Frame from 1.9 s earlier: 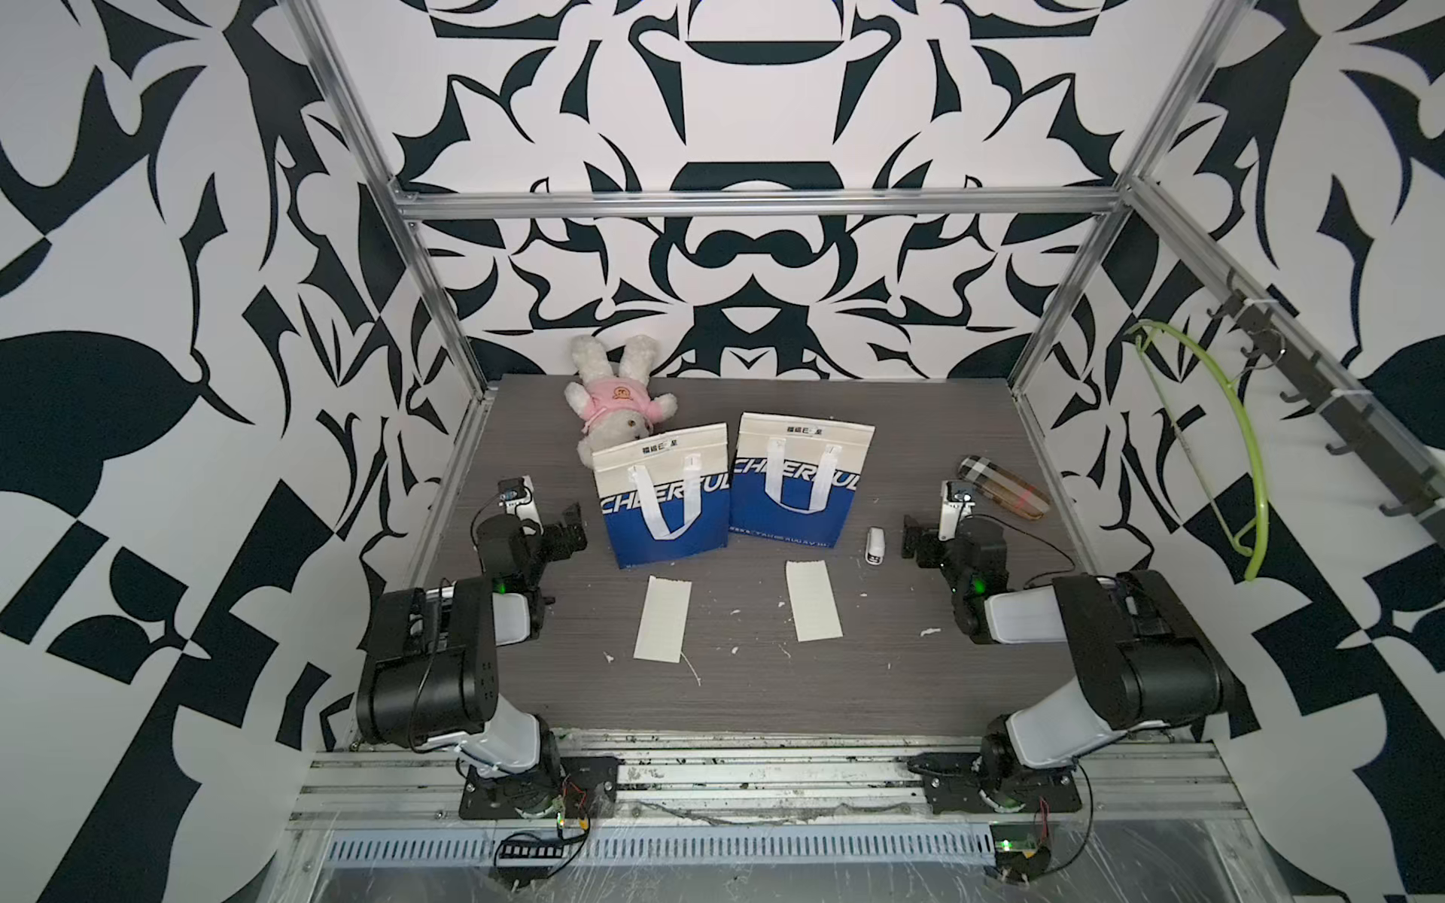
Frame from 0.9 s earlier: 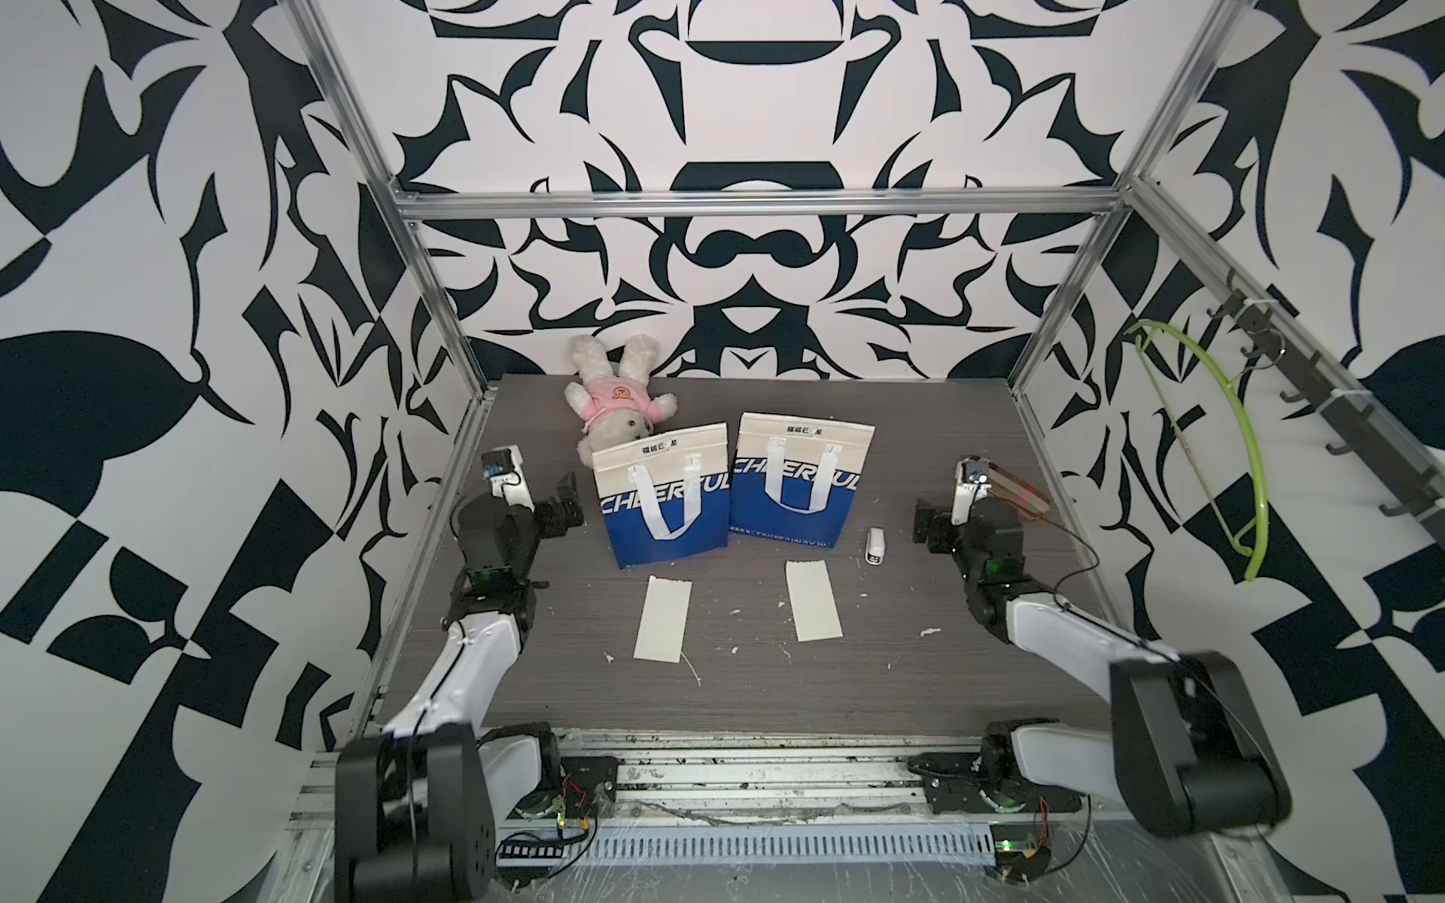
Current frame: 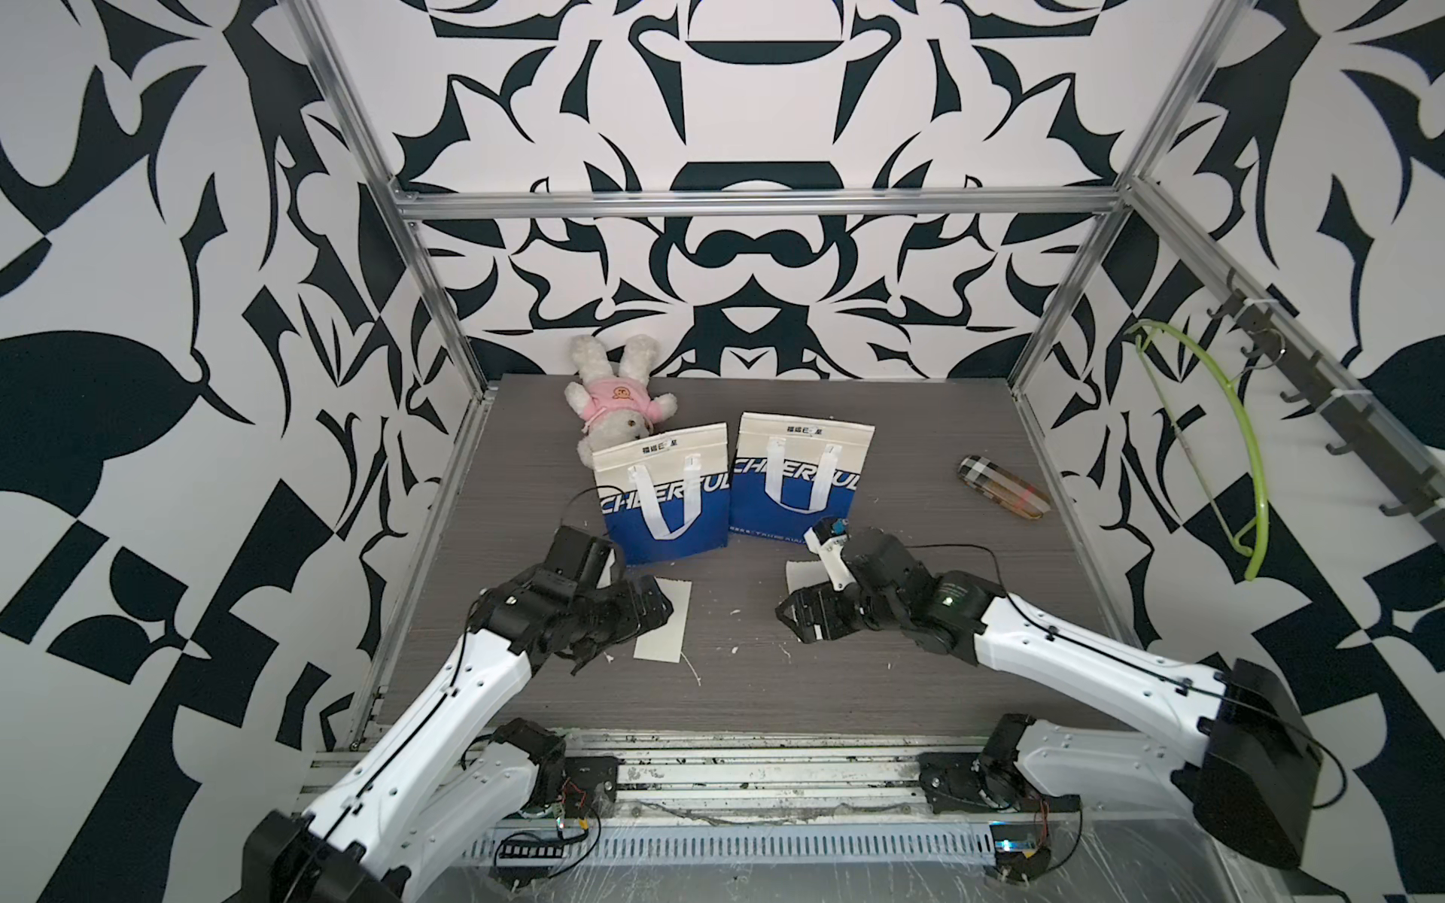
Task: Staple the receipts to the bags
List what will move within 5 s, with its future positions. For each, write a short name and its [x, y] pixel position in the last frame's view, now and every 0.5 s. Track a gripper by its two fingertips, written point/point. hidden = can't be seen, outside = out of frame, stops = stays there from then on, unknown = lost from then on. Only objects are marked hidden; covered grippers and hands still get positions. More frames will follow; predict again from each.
cream paper receipt: [662, 619] [662, 619] [668, 619] [693, 617] [698, 616] [701, 614] [711, 606] stops
left gripper: [673, 605]/[655, 580] [689, 614]/[621, 643] [680, 625]/[630, 637] [698, 629]/[654, 640] [688, 603]/[643, 616] [682, 600]/[639, 615] [695, 597]/[653, 611] [698, 599]/[655, 611] [695, 603]/[653, 616] [691, 611]/[648, 625] [691, 605]/[642, 621]
right gripper: [777, 612]/[797, 596] [759, 603]/[783, 585] [772, 600]/[792, 580] [765, 627]/[785, 605] [741, 621]/[762, 597] [723, 613]/[746, 588] [707, 610]/[728, 585] [699, 610]/[721, 586] [707, 605]/[722, 589] [711, 601]/[725, 591] [732, 607]/[742, 600]

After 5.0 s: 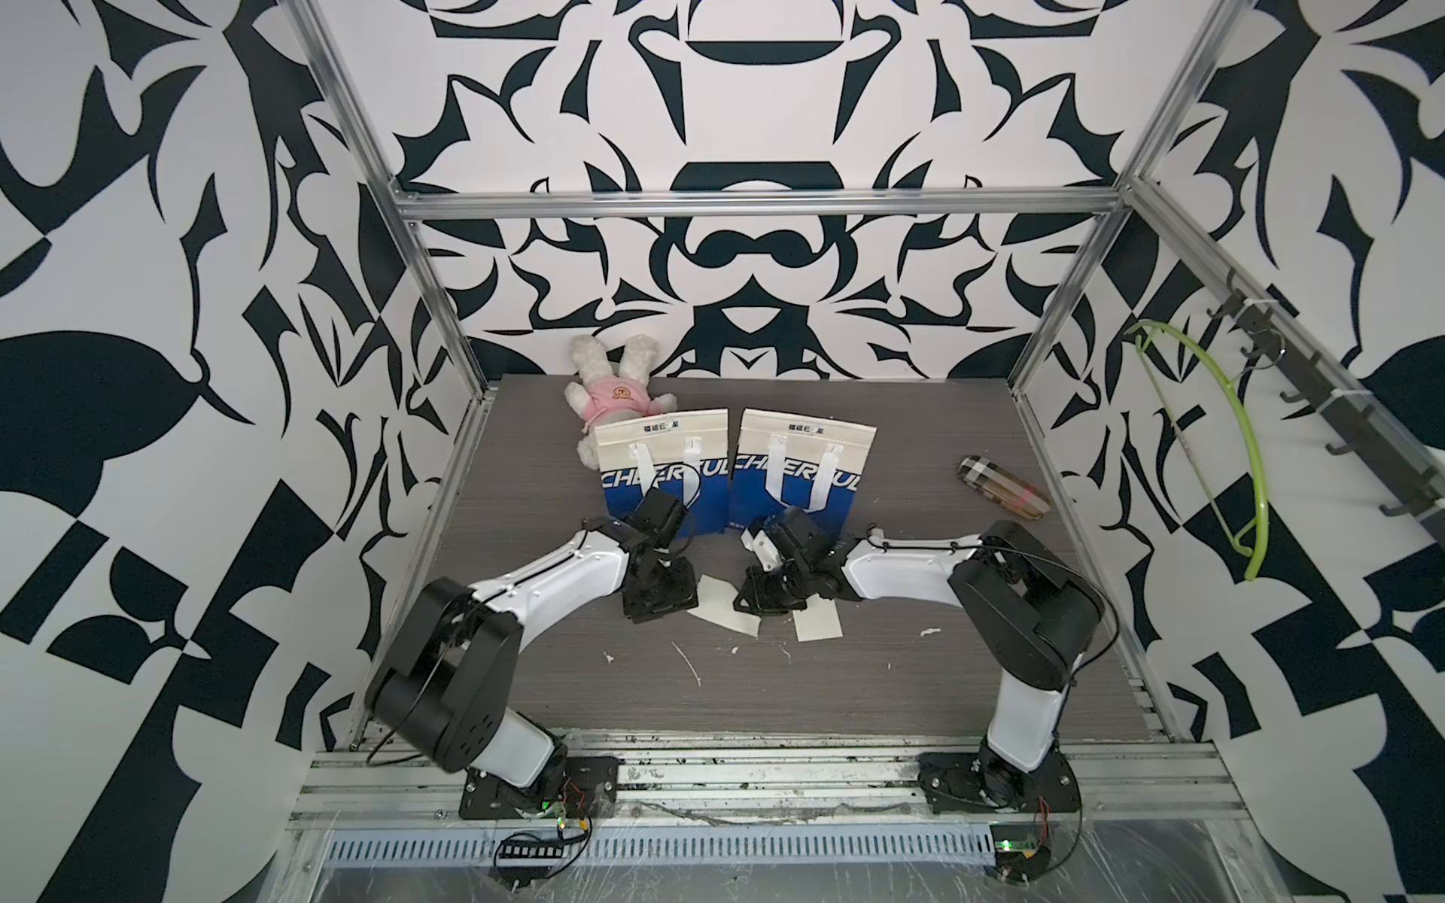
cream paper receipt: [722, 603] [742, 590] [750, 574] [746, 562] [740, 555] [736, 546] [732, 543] [701, 518] [662, 485] [638, 468] [632, 472]
left gripper: [691, 605]/[641, 621] [722, 592]/[698, 584] [745, 577]/[733, 562] [749, 564]/[743, 553] [735, 552]/[733, 548] [731, 541]/[729, 537] [728, 537]/[725, 532] [688, 504]/[684, 497] [640, 462]/[633, 453] [617, 439]/[609, 428] [625, 447]/[621, 440]
right gripper: [734, 607]/[743, 600] [748, 591]/[754, 586] [754, 575]/[757, 571] [752, 565]/[754, 561] [748, 558]/[752, 553] [749, 534]/[753, 528] [740, 528]/[745, 521] [707, 505]/[710, 499] [670, 473]/[673, 468] [646, 457]/[648, 453] [637, 467]/[639, 461]

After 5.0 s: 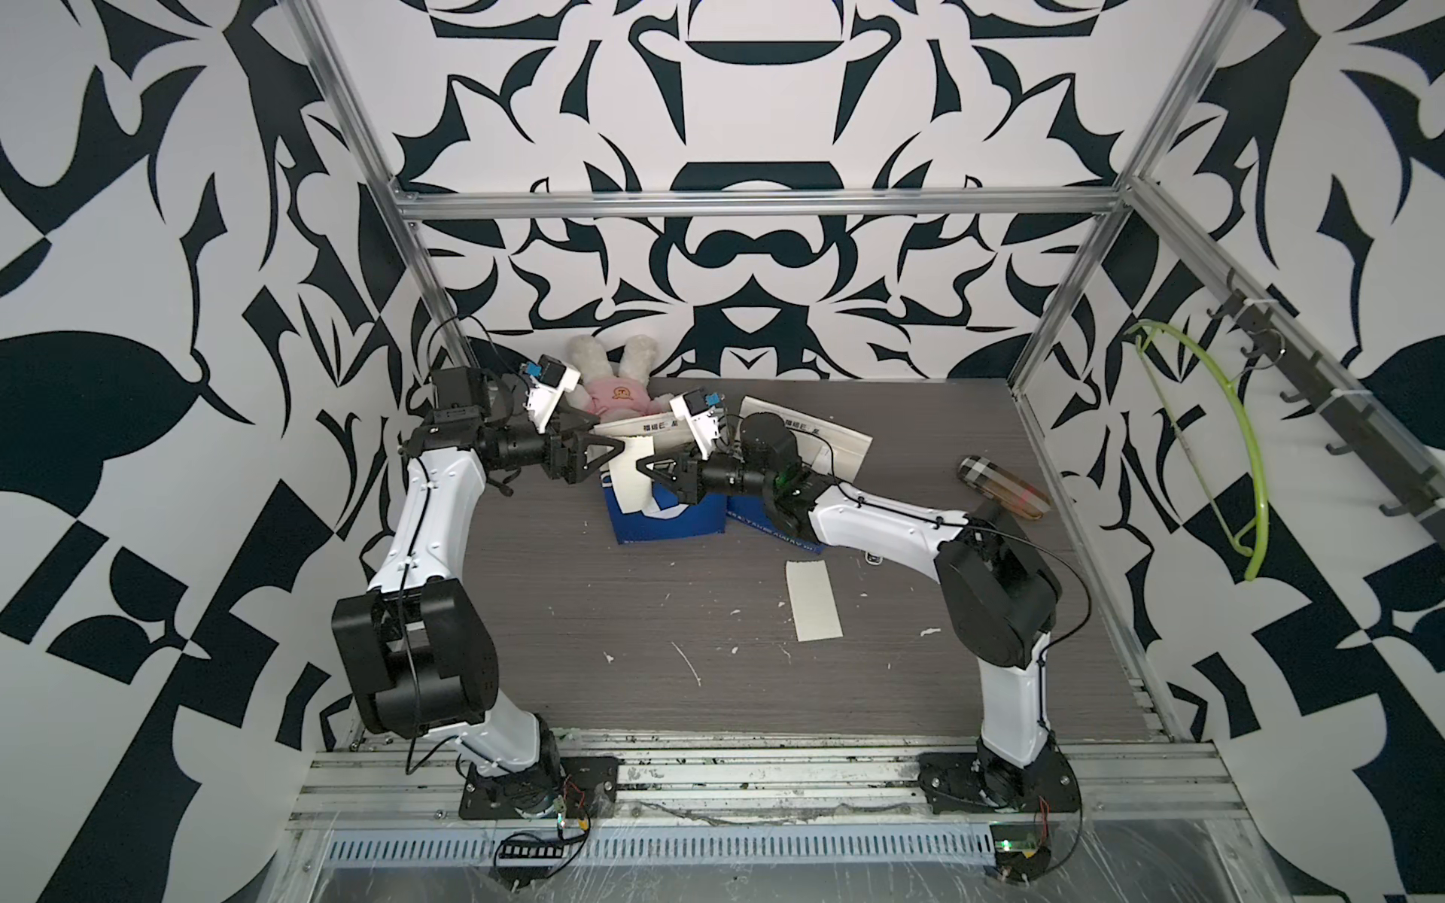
small white stapler: [874, 544] [874, 544] [874, 544] [874, 544] [874, 544] [874, 544] [874, 544] [874, 544] [863, 523] [830, 461] [790, 416]
right gripper: [637, 467]/[639, 461] [637, 459]/[639, 454] [632, 454]/[635, 450] [632, 456]/[634, 451] [674, 478]/[686, 466] [765, 496]/[778, 482] [855, 515]/[870, 499] [867, 528]/[886, 526] [854, 516]/[873, 517] [821, 458]/[838, 456] [781, 415]/[797, 411]

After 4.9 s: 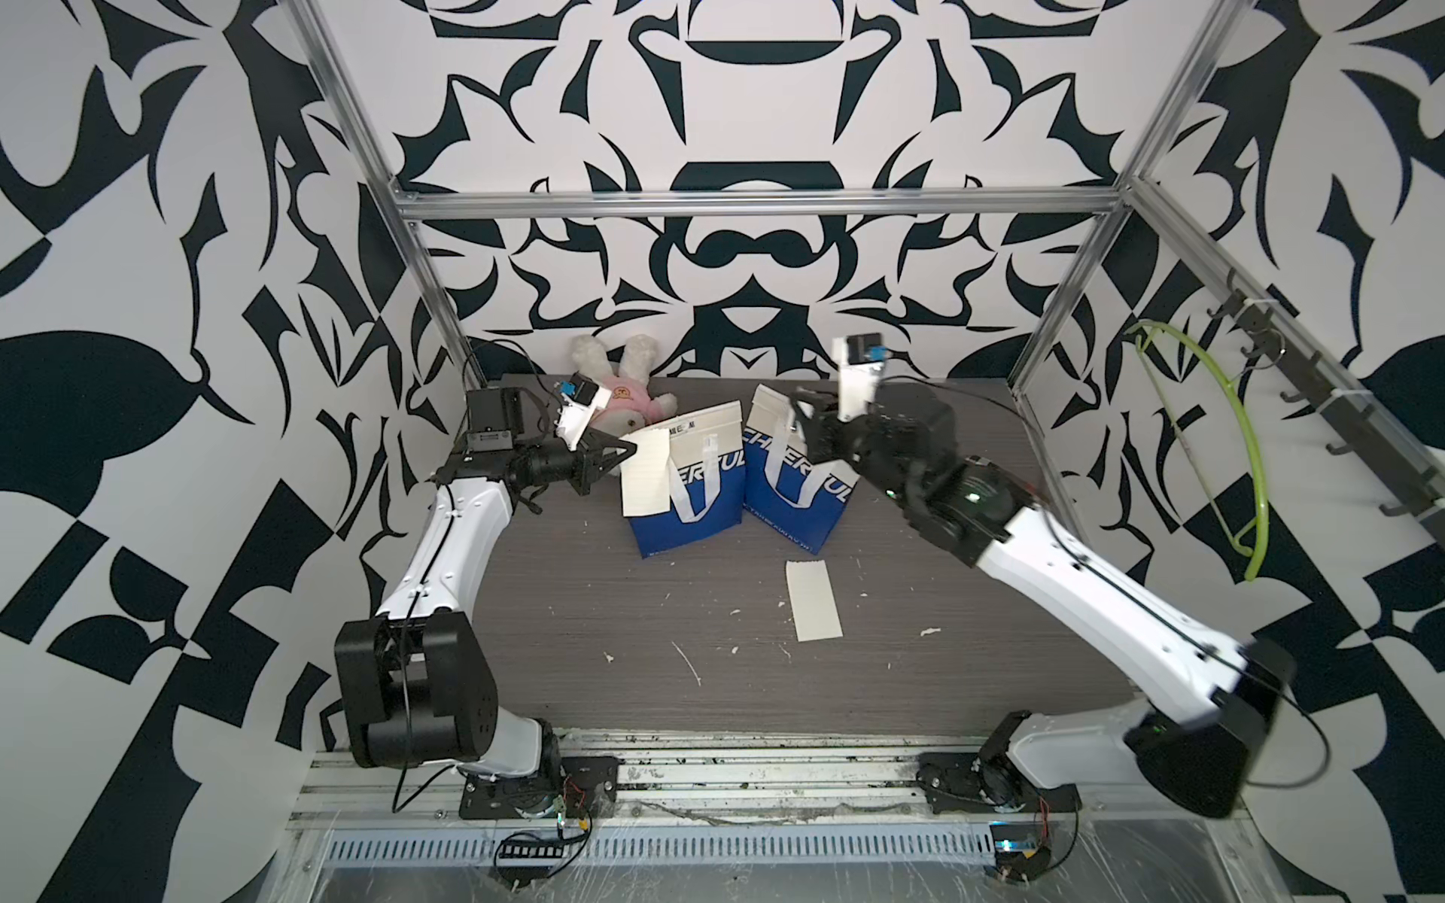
small white stapler: [806, 415] [746, 416] [687, 417] [639, 418] [639, 420] [641, 425] [644, 429] [651, 438] [659, 447] stops
right gripper: [797, 415]/[813, 411] [737, 415]/[753, 411] [678, 415]/[693, 411] [630, 415]/[646, 411] [630, 418]/[646, 413] [627, 426]/[651, 420] [648, 419]/[669, 410] [667, 439]/[678, 418] [666, 464]/[669, 430] stops

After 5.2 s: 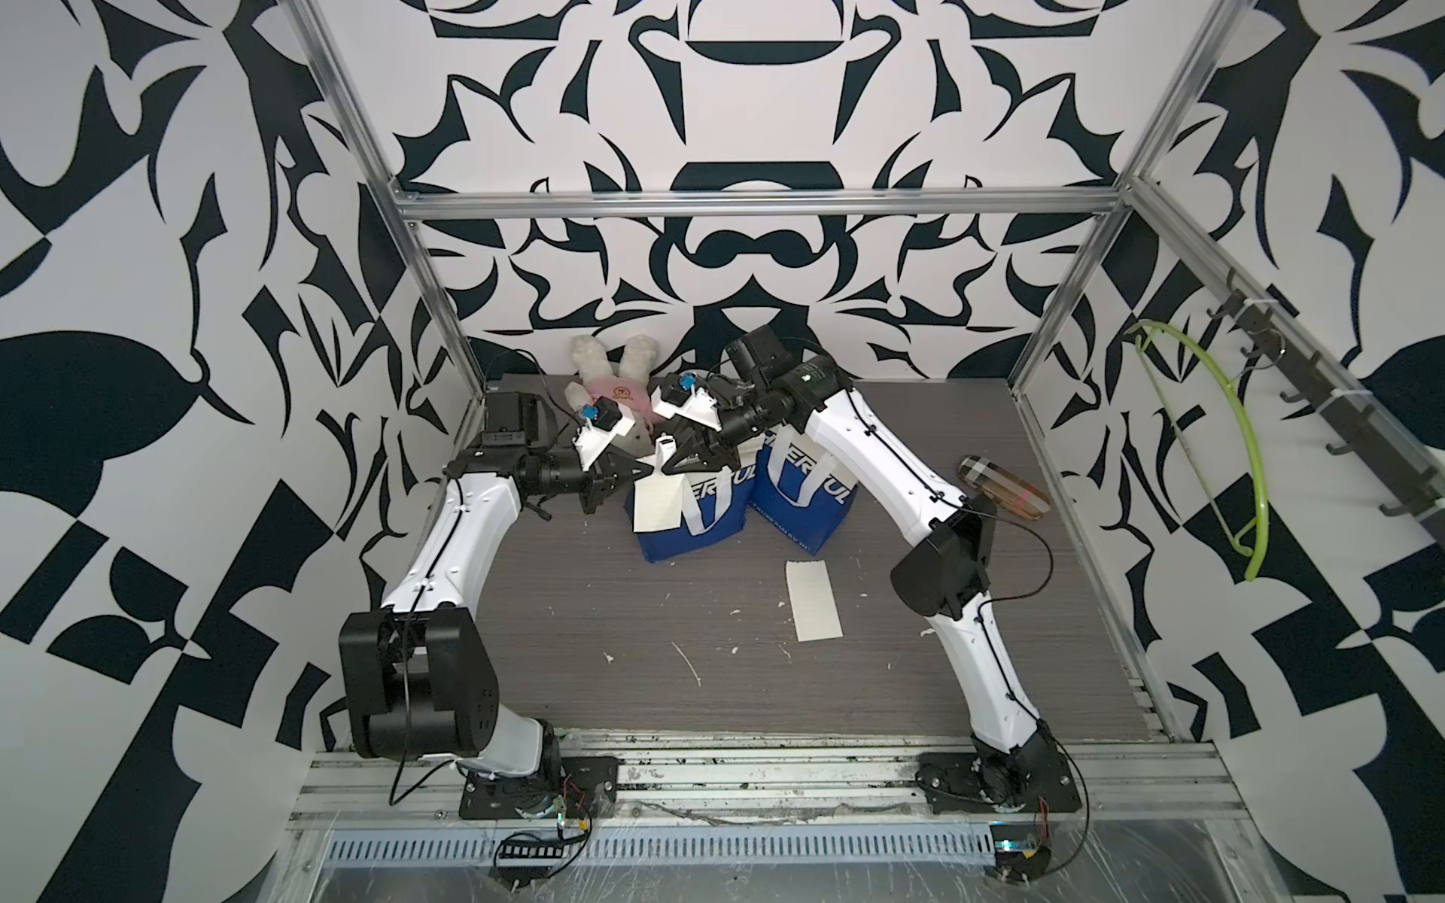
blue and white paper bag: [691, 490] [691, 490] [693, 490] [693, 490] [691, 490] [691, 490] [691, 490] [688, 489] [666, 486] stops
cream paper receipt: [657, 490] [657, 490] [659, 490] [659, 490] [657, 492] [657, 492] [657, 492] [652, 490] [618, 479] [605, 479] [605, 479]
small white stapler: [666, 454] [666, 453] [665, 448] [661, 444] [659, 440] [659, 440] [655, 445] [683, 391] [879, 408] [940, 563] [921, 592]
left gripper: [653, 470]/[650, 465] [655, 469]/[653, 465] [654, 466]/[652, 462] [652, 463]/[650, 458] [650, 463]/[648, 458] [650, 463]/[648, 458] [650, 463]/[648, 458] [643, 461]/[641, 457] [615, 455]/[611, 450] [604, 464]/[594, 455] [586, 437]/[583, 416]
right gripper: [664, 470]/[662, 438] [663, 469]/[662, 438] [657, 465]/[665, 436] [651, 454]/[669, 438] [653, 442]/[671, 438] [650, 442]/[668, 438] [646, 449]/[664, 445] [673, 397]/[692, 392] [867, 415]/[888, 412] [927, 563]/[950, 565] [909, 590]/[937, 593]

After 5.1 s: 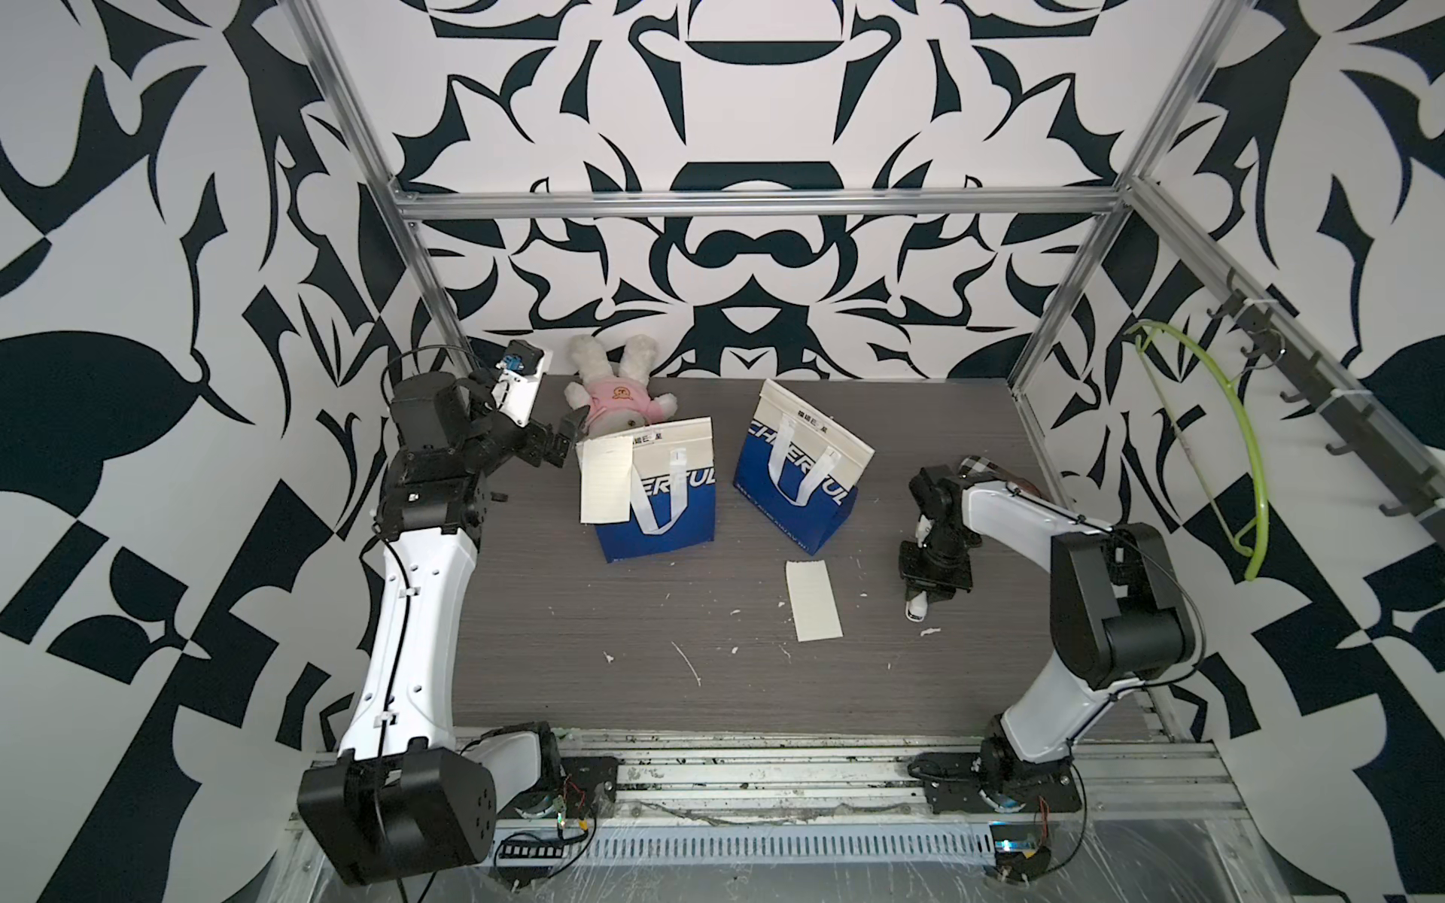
left gripper: [582, 431]/[580, 409] [594, 444]/[611, 406] [627, 446]/[649, 416] [697, 437]/[713, 423] [761, 445]/[769, 435] [781, 439]/[780, 433] [781, 442]/[778, 435] [779, 440]/[774, 433] [783, 453]/[782, 434] [787, 483]/[799, 455] [795, 524]/[817, 501]
right gripper: [905, 596]/[935, 598] [877, 506]/[897, 495] [823, 451]/[838, 441] [840, 445]/[845, 440] [855, 466]/[860, 460] [856, 466]/[860, 461] [855, 464]/[864, 455] [876, 467]/[908, 438] [855, 557]/[879, 541] [837, 613]/[854, 596] [831, 616]/[844, 600]

